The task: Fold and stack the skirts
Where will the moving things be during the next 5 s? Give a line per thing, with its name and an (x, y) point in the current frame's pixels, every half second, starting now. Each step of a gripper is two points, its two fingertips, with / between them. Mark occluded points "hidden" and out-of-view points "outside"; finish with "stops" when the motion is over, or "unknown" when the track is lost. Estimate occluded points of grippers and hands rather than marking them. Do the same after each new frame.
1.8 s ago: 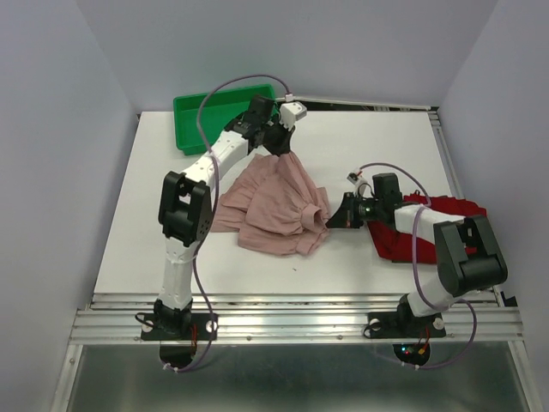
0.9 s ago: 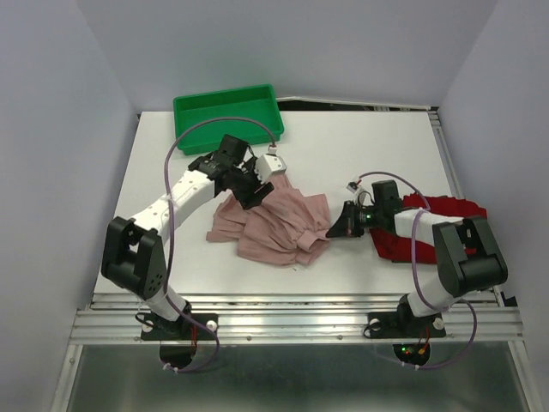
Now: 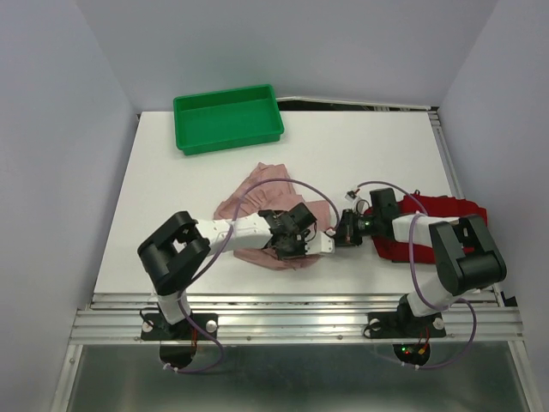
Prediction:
pink pleated skirt: (273, 219) (269, 214) (267, 211) (267, 209) (267, 211) (280, 231) (291, 249) (288, 254) (284, 255) (283, 252) (283, 248)
robot's left gripper: (289, 252)/(289, 253) (273, 216)/(277, 236) (279, 239)/(282, 268) (285, 243)/(287, 269) (288, 257)/(288, 257) (287, 259)/(287, 259) (291, 281)/(291, 281) (291, 254)/(291, 254) (283, 234)/(283, 234) (284, 226)/(285, 227) (280, 210)/(284, 221)
robot's right gripper: (325, 244)/(325, 244) (317, 235)/(324, 240) (308, 185)/(313, 186) (281, 184)/(285, 184) (265, 194)/(270, 192) (285, 223)/(288, 220) (269, 177)/(275, 170) (280, 217)/(281, 216) (280, 229)/(281, 228) (279, 228)/(280, 227) (280, 219)/(285, 218)

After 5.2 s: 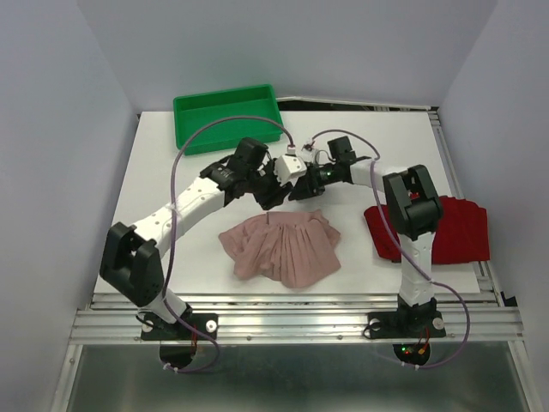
pink pleated skirt: (282, 246) (282, 246) (281, 247) (280, 241) (283, 245) (283, 245) (283, 245) (285, 244) (287, 245) (288, 241) (297, 230)
robot's left gripper: (277, 191)/(283, 204) (282, 214)/(288, 222) (276, 219)/(281, 220) (273, 209)/(279, 210) (236, 173)/(259, 178) (215, 236)/(241, 232) (229, 253)/(251, 242) (247, 236)/(263, 225) (255, 239)/(273, 230) (265, 235)/(267, 234) (274, 225)/(274, 225)
robot's right gripper: (288, 199)/(295, 199) (305, 175)/(310, 174) (294, 225)/(301, 226) (292, 219)/(300, 220) (299, 195)/(317, 196) (311, 219)/(333, 222) (312, 240)/(333, 244) (302, 232)/(320, 237) (300, 230)/(316, 235) (301, 229)/(309, 231) (308, 219)/(309, 219)

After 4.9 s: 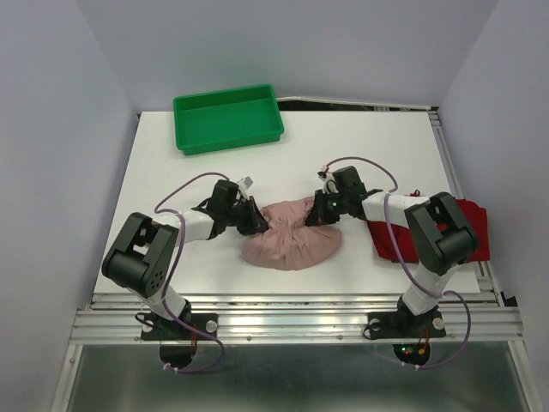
pink pleated skirt: (293, 235) (313, 209) (367, 189) (417, 208) (429, 227) (426, 232) stops
robot's left gripper: (272, 229)/(272, 229) (291, 198)/(291, 198) (338, 178)/(338, 178) (397, 200)/(397, 200) (400, 226)/(401, 226) (372, 204)/(382, 203) (379, 184)/(384, 185) (359, 177)/(363, 178) (319, 171)/(324, 170) (276, 155)/(294, 154) (219, 146)/(243, 151)
robot's right gripper: (306, 223)/(307, 223) (320, 199)/(321, 199) (377, 168)/(377, 168) (446, 193)/(446, 193) (450, 230)/(450, 230) (443, 223)/(462, 227) (446, 193)/(471, 198) (434, 198)/(441, 199) (409, 213)/(415, 214) (401, 165)/(421, 166) (311, 188)/(329, 181)

